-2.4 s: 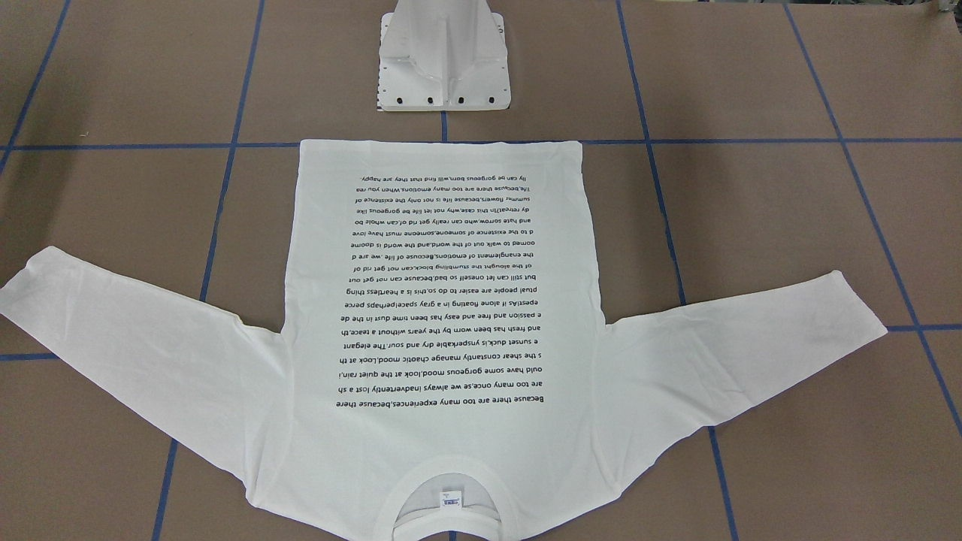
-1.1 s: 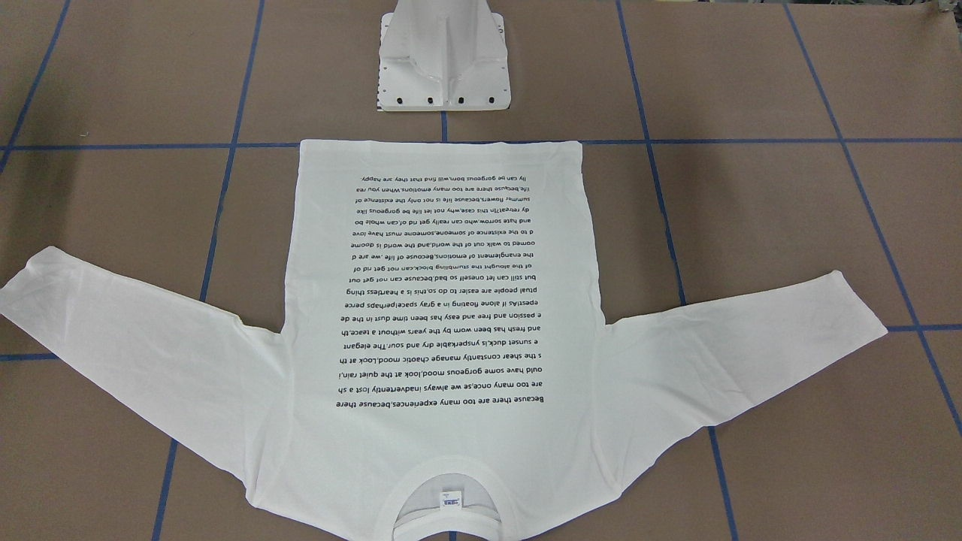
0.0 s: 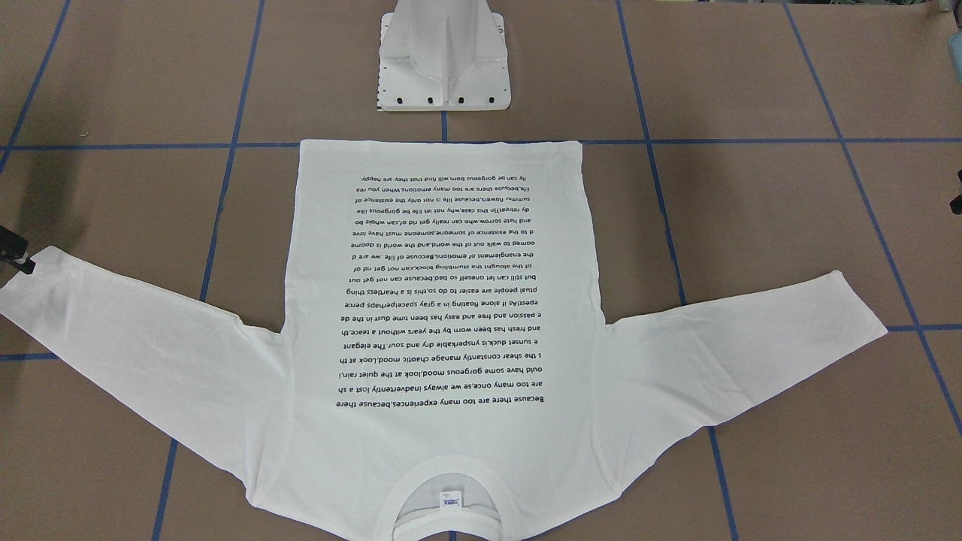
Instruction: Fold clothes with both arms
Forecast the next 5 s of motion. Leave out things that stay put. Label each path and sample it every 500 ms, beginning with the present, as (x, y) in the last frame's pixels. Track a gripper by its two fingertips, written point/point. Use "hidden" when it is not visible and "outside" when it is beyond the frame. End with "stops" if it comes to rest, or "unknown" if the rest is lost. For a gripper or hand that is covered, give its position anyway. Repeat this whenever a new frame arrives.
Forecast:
white long-sleeved shirt with black text: (442, 350) (442, 350) (442, 350) (442, 350) (442, 350) (442, 350) (442, 350) (458, 351) (474, 351) (486, 352) (489, 352)
robot's right gripper: (32, 270)/outside (45, 270)/outside (49, 271)/(2, 277) (49, 276)/(12, 281) (41, 278)/(21, 281) (29, 281)/(21, 282) (32, 280)/(31, 280) (100, 288)/(99, 288) (227, 272)/(225, 272) (392, 241)/(390, 242) (481, 260)/(480, 261)

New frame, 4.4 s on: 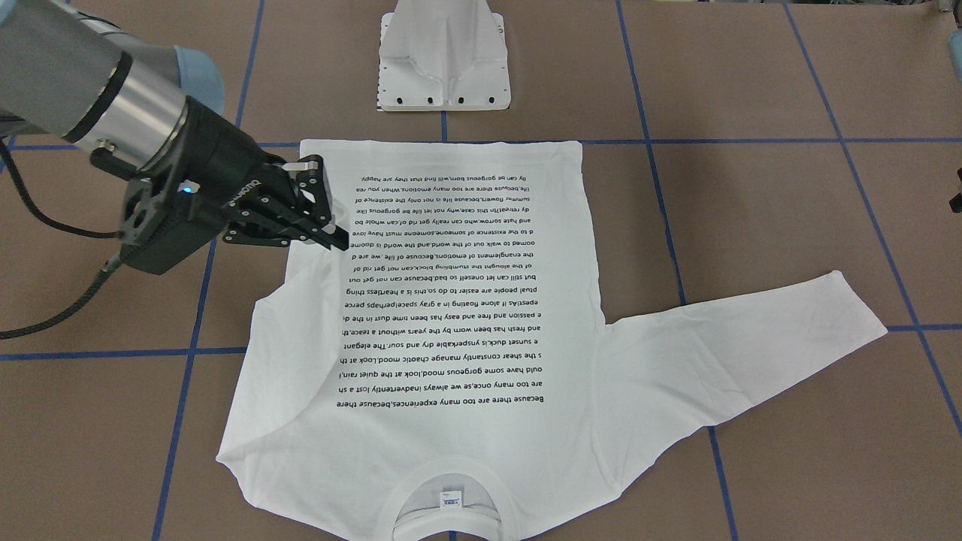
robot's left gripper: outside/(954, 209) outside/(954, 208) outside/(954, 208) outside/(955, 209) outside/(956, 211) outside/(960, 219) outside/(925, 243) (911, 260)/(869, 266) (892, 277)/(851, 288) (895, 288)/(852, 299) (879, 288)/(838, 298)
robot's right gripper: (343, 246)/(341, 246) (463, 250)/(461, 251) (515, 287)/(514, 288) (549, 300)/(548, 300) (582, 281)/(564, 288) (589, 282)/(537, 299) (461, 278)/(397, 290) (234, 285)/(157, 296) (113, 278)/(35, 289) (82, 271)/(2, 282) (80, 271)/(1, 282)

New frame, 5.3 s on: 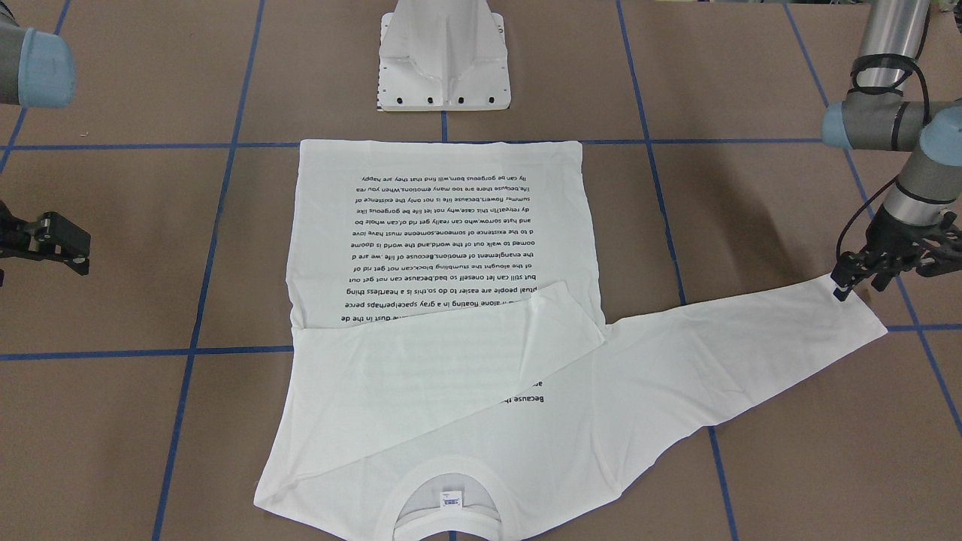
white long-sleeved shirt with black text: (493, 352) (493, 352) (493, 352) (493, 352) (491, 352) (490, 352) (484, 351) (470, 350) (455, 349) (449, 348) (445, 347)
robot's left gripper: (875, 289)/(837, 298) (868, 295)/(838, 301) (866, 296)/(838, 302) (865, 296)/(839, 302) (856, 299)/(844, 302) (836, 301)/(835, 302) (804, 294)/(803, 295) (723, 274)/(721, 274) (620, 206)/(618, 206) (562, 201)/(560, 201) (507, 194)/(505, 194)
robot's right gripper: (84, 268)/(5, 280) (85, 267)/(7, 278) (85, 264)/(7, 275) (85, 263)/(6, 274) (85, 261)/(6, 273) (83, 260)/(4, 272) (57, 236)/outside (28, 222)/outside (13, 216)/outside stops

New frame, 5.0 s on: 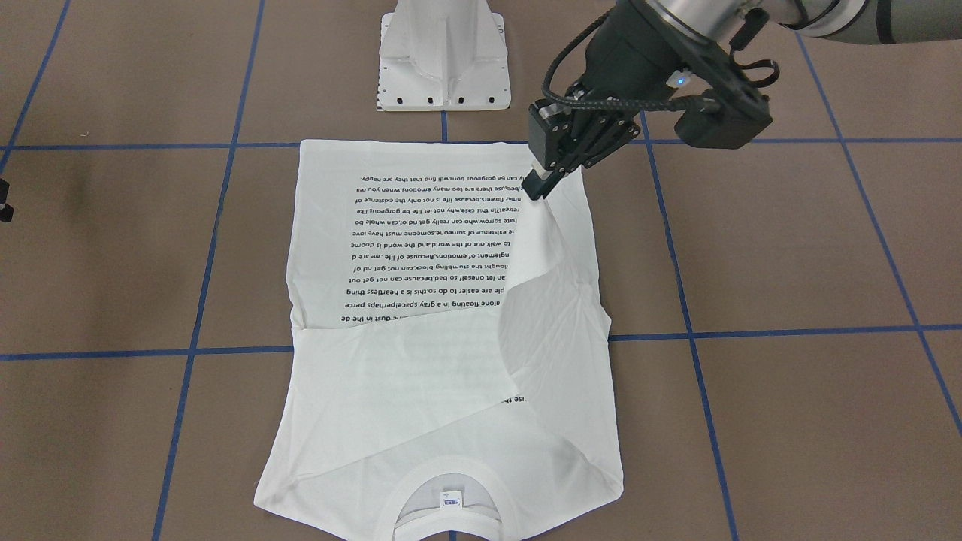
robot's left gripper: (503, 195)/(501, 195) (467, 236)/(465, 236) (407, 271)/(405, 271) (389, 275)/(388, 275) (378, 274)/(376, 275) (373, 274)/(371, 275) (364, 259)/(360, 259) (387, 251)/(359, 254) (442, 231)/(395, 234) (522, 199)/(470, 197) (583, 186)/(530, 185)
robot's right gripper: (8, 217)/outside (6, 220)/outside (7, 223)/outside (18, 222)/outside (30, 220)/outside (29, 221)/outside (19, 220)/outside (11, 222)/outside (40, 221)/outside (180, 211)/(121, 217) (273, 174)/(220, 178)

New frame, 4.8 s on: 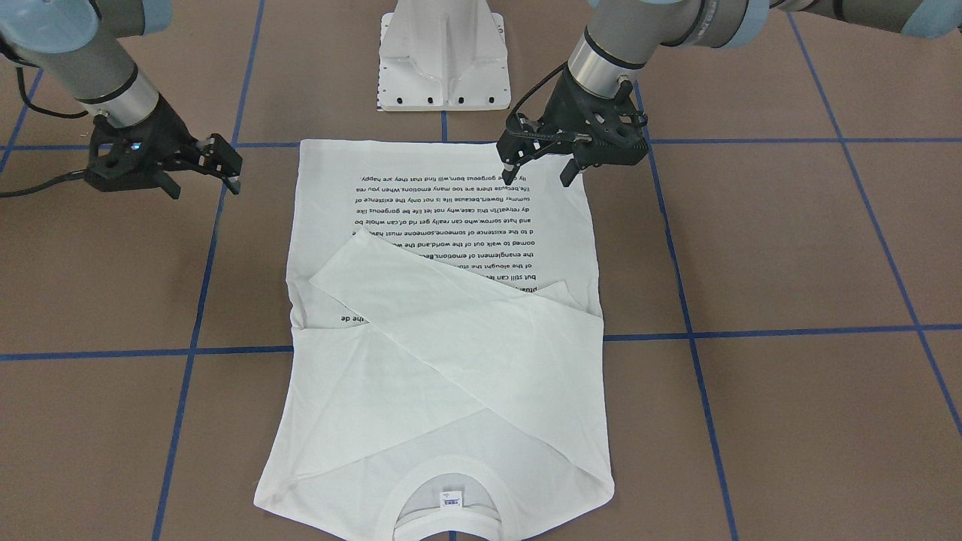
robot's left gripper: (560, 185)/(507, 182) (597, 189)/(546, 189) (612, 182)/(563, 185) (619, 164)/(572, 163) (622, 159)/(575, 157) stops
robot's right gripper: (237, 191)/(182, 195) (302, 160)/(251, 164) (320, 149)/(271, 151) (329, 151)/(282, 152) (328, 155)/(284, 155) (333, 154)/(291, 155) (330, 156)/(291, 156) (326, 155)/(291, 154) (323, 154)/(294, 153) (320, 153)/(294, 152) (314, 152)/(303, 151)

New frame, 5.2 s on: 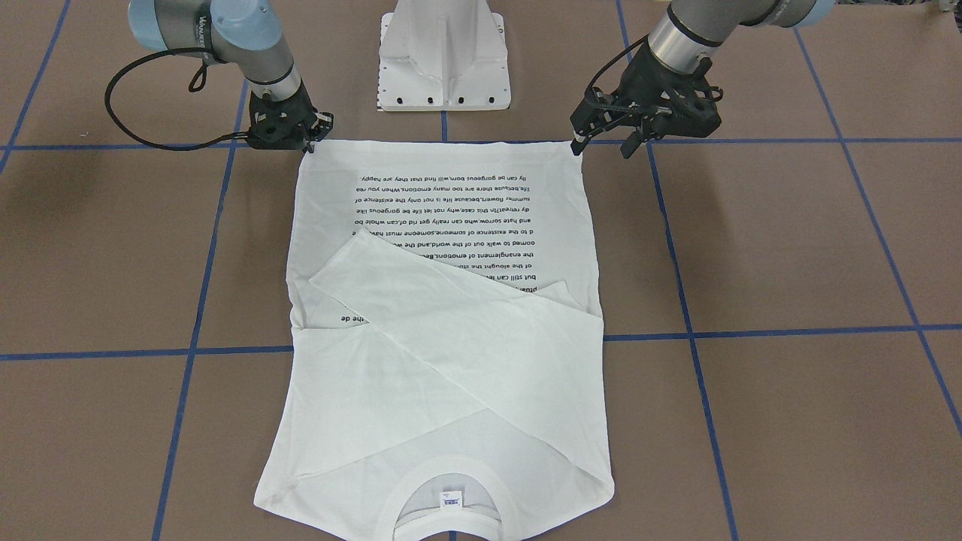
robot's left gripper: (621, 156)/(575, 153) (628, 158)/(583, 156) (635, 157)/(591, 162) (604, 143)/(563, 152) (601, 146)/(563, 157) (596, 147)/(563, 156) (590, 146)/(562, 153) (586, 146)/(564, 152) (582, 147)/(563, 152) (577, 147)/(562, 151) (563, 146)/(562, 147)

